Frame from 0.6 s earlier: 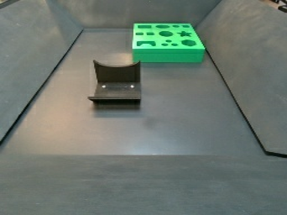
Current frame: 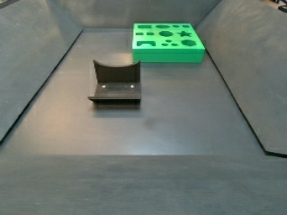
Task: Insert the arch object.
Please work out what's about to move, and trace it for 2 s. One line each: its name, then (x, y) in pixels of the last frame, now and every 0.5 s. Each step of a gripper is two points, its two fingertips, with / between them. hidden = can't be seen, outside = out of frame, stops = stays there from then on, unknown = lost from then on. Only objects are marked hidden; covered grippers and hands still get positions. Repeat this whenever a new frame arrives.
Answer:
green arch peg: hidden (157, 4) (155, 15) (153, 24) (149, 25)
robot gripper: outside outside (156, 11)/(154, 8) (153, 20)/(152, 17) (150, 22)/(149, 18)

